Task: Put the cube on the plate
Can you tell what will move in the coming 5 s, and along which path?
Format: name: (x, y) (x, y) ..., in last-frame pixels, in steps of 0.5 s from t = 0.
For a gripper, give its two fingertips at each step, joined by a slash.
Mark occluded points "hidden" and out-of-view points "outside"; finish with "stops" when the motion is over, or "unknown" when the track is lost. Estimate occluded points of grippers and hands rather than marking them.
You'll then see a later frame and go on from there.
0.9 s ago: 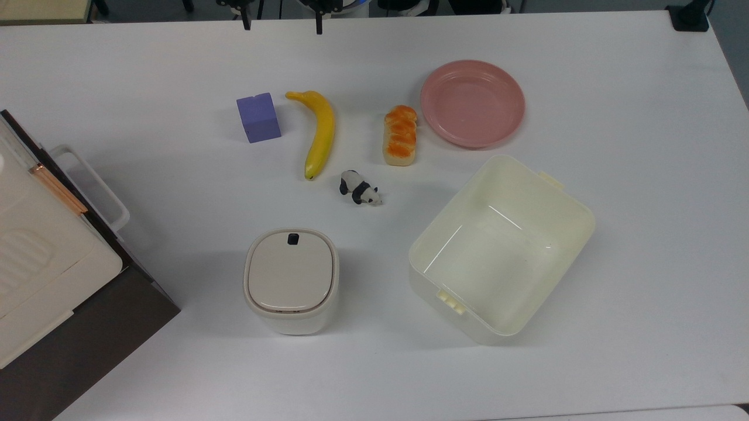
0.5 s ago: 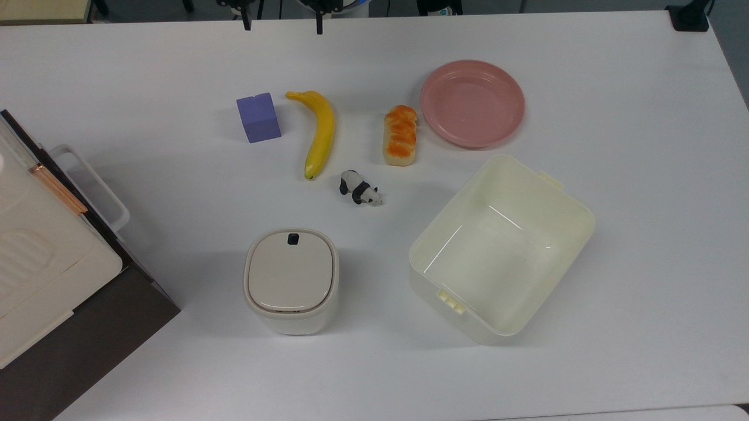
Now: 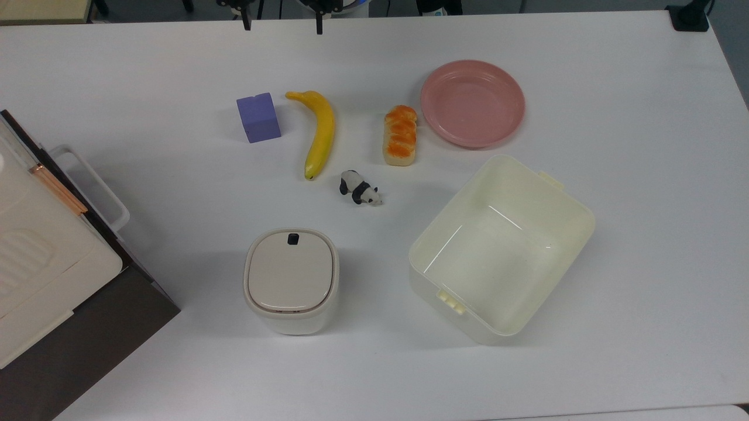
purple cube: (259, 118) (259, 118) (259, 118) (259, 118) (259, 118) (259, 118) (261, 119) (308, 120) (403, 103) (474, 91) (470, 111)
gripper: (251, 24)/(316, 29) (242, 24)/(307, 28) (204, 23)/(268, 25) (203, 44)/(258, 36) (221, 83)/(271, 74) (234, 108)/(281, 97) (251, 122)/(280, 114) (282, 125)/(311, 115) (403, 111)/(431, 102) (471, 91)/(496, 81) (467, 94)/(507, 78)

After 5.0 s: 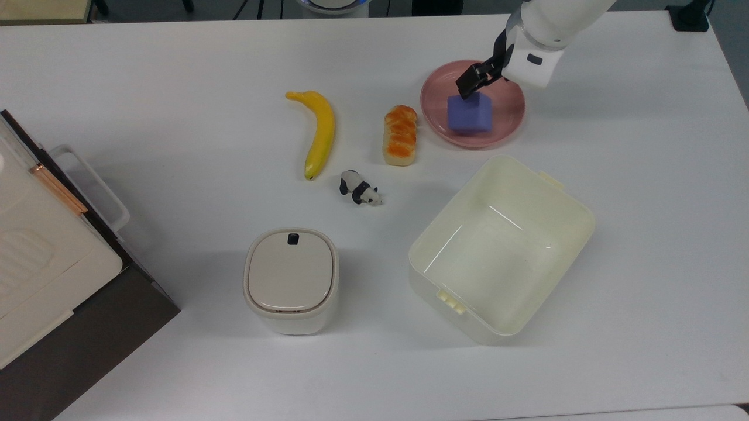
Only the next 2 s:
purple cube: (469, 112) (474, 95) stops
gripper: (467, 94)/(507, 78) (442, 103)/(491, 91) (358, 87)/(417, 86) (269, 38)/(333, 47) (271, 34)/(336, 43)

